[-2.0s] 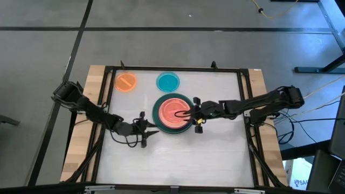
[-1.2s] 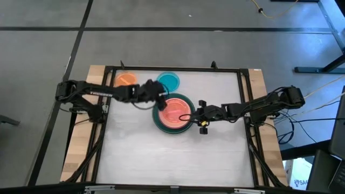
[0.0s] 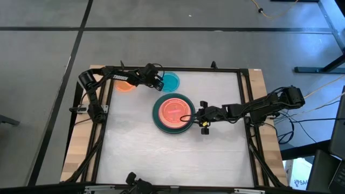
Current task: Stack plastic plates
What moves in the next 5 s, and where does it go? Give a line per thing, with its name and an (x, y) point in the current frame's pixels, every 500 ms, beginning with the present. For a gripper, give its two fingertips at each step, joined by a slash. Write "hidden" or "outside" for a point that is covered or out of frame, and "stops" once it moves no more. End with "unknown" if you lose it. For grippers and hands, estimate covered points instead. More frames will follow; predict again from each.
translucent blue plate: (168, 82) (168, 82) (170, 82) (175, 87) (175, 100) (175, 111) stops
translucent orange plate: (126, 81) (126, 81) (126, 81) (126, 81) (126, 81) (126, 81) (126, 81) (126, 81) (127, 81) (132, 80) (142, 79)
robot's left gripper: (157, 82)/(159, 83) (158, 81)/(158, 81) (160, 71)/(160, 71) (167, 80)/(167, 80) (172, 98)/(172, 98) (168, 98)/(169, 101) (144, 91)/(147, 94) (135, 88)/(137, 91) (130, 87)/(133, 90) (132, 87)/(132, 88) (144, 85)/(144, 86)

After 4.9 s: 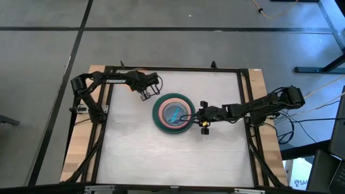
translucent orange plate: (136, 79) (159, 88) (176, 110) (175, 113) stops
robot's left gripper: (140, 87)/(140, 87) (162, 95)/(162, 96) (171, 116)/(171, 116) (170, 121)/(170, 121) (170, 117)/(170, 120) (168, 121)/(167, 125) (160, 117)/(159, 121) (148, 107)/(148, 109) (140, 108)/(140, 108) (136, 110)/(136, 110) (137, 108)/(137, 108)
robot's right gripper: (192, 122)/(192, 117) (192, 122)/(192, 117) (192, 121)/(192, 117) (192, 121)/(192, 116) (192, 121)/(192, 116) (195, 120)/(195, 115) (203, 115)/(203, 109) (213, 111)/(214, 106) (219, 108)/(219, 108) (217, 110)/(217, 110) (216, 111)/(216, 111)

